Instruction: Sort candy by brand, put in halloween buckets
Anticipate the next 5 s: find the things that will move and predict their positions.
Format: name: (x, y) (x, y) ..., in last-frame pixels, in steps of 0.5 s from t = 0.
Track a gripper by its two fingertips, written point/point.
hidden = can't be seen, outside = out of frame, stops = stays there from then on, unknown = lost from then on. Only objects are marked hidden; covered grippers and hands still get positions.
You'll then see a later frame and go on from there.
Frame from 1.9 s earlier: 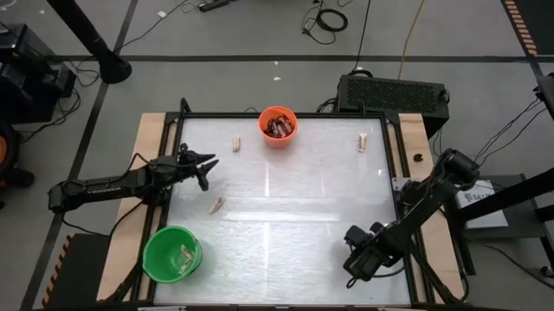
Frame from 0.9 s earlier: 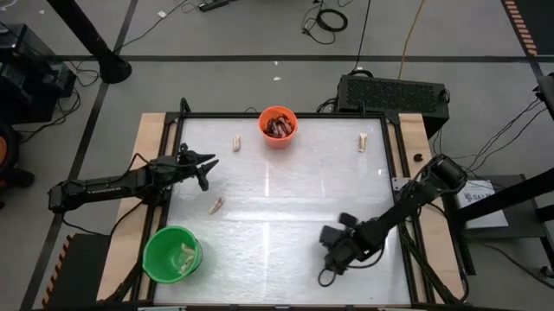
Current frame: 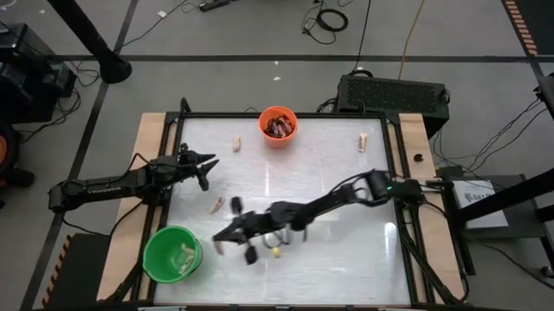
cream wrapped candy: (218, 247) (187, 251) (187, 247) (185, 246) stops
robot's right gripper: (214, 237)/(214, 237) (181, 239)/(181, 239) (183, 236)/(183, 236) (183, 238)/(183, 236) (187, 240)/(186, 231) (254, 185)/(253, 176) (310, 138)/(313, 132) (359, 130)/(365, 127) (359, 133)/(365, 131) (359, 137)/(365, 135) (358, 139)/(360, 138)

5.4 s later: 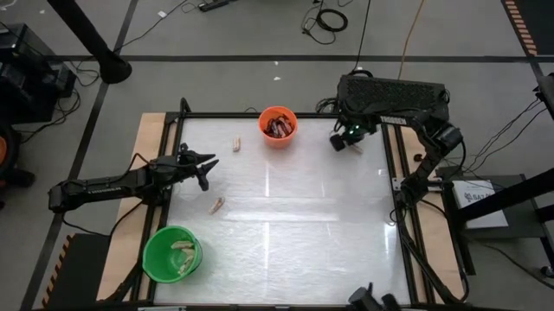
cream wrapped candy: (355, 147) hidden (257, 234) (200, 251) (187, 246) (185, 244) (183, 249) (182, 255) stops
robot's right gripper: (347, 143)/(347, 143) (285, 180)/(285, 180) (257, 234)/(257, 234) (199, 250)/(199, 250) (186, 246)/(186, 246) (185, 242)/(185, 242) (186, 246)/(185, 239) (213, 240)/(210, 232) (232, 223)/(230, 219) (229, 204)/(229, 201) (221, 196)/(222, 187)

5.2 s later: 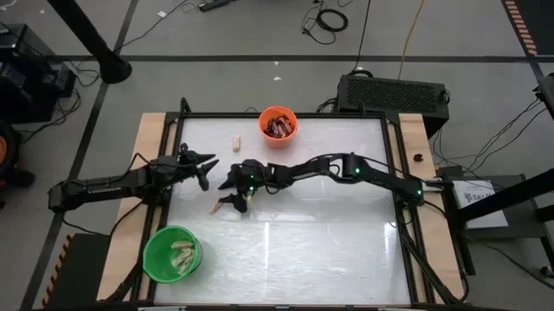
cream wrapped candy: (216, 206) (216, 207) (215, 214) (213, 231) (209, 245) (200, 248) (191, 251) (184, 253) stops
robot's left gripper: (216, 156)/(219, 161) (216, 156)/(219, 161) (216, 156)/(219, 161) (216, 156)/(219, 161) (216, 156)/(219, 161) (216, 156)/(219, 161) (218, 161)/(221, 163) (223, 169)/(224, 173) (222, 169)/(223, 173) (212, 170)/(215, 173) (207, 156)/(211, 158)
robot's right gripper: (219, 201)/(219, 190) (222, 207)/(221, 199) (224, 209)/(224, 208) (218, 230)/(218, 230) (208, 240)/(208, 240) (200, 244)/(200, 244) (184, 249)/(184, 249) (185, 248)/(185, 244) (209, 228)/(206, 215) (234, 157)/(236, 148) (224, 139)/(229, 133)

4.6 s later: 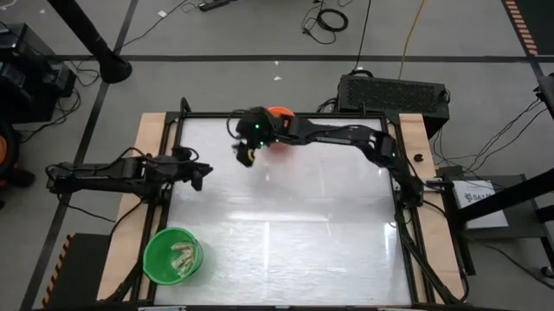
cream wrapped candy: (236, 143) hidden hidden hidden hidden hidden hidden (198, 238) (191, 231) (185, 248) (184, 250)
robot's left gripper: (210, 166)/(214, 169) (207, 155)/(211, 157) (209, 156)/(213, 157) (211, 159)/(215, 160) stops
robot's right gripper: (233, 147)/(236, 139) (222, 138)/(227, 133) (229, 146)/(234, 140) (234, 146)/(239, 140) (234, 150)/(239, 144) (232, 148)/(232, 148) (223, 207)/(223, 207) (204, 246)/(204, 246) (199, 227)/(199, 227) (193, 256)/(193, 255) (187, 252)/(187, 251)

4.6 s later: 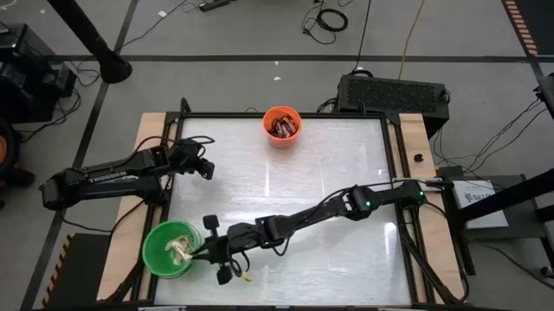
robot's left gripper: (209, 161)/(213, 163) (210, 160)/(214, 162) (210, 160)/(214, 162) (229, 153)/(232, 156) (219, 155)/(218, 161) (207, 163)/(206, 168) (215, 165)/(215, 170) (218, 167)/(218, 172) stops
robot's right gripper: (189, 255)/(189, 254) (187, 249)/(187, 248) (188, 249)/(186, 239) (213, 228)/(210, 217) (251, 167)/(250, 158) (289, 146)/(289, 141) (325, 147)/(326, 143) (340, 164)/(340, 162) (343, 170)/(343, 170) stops

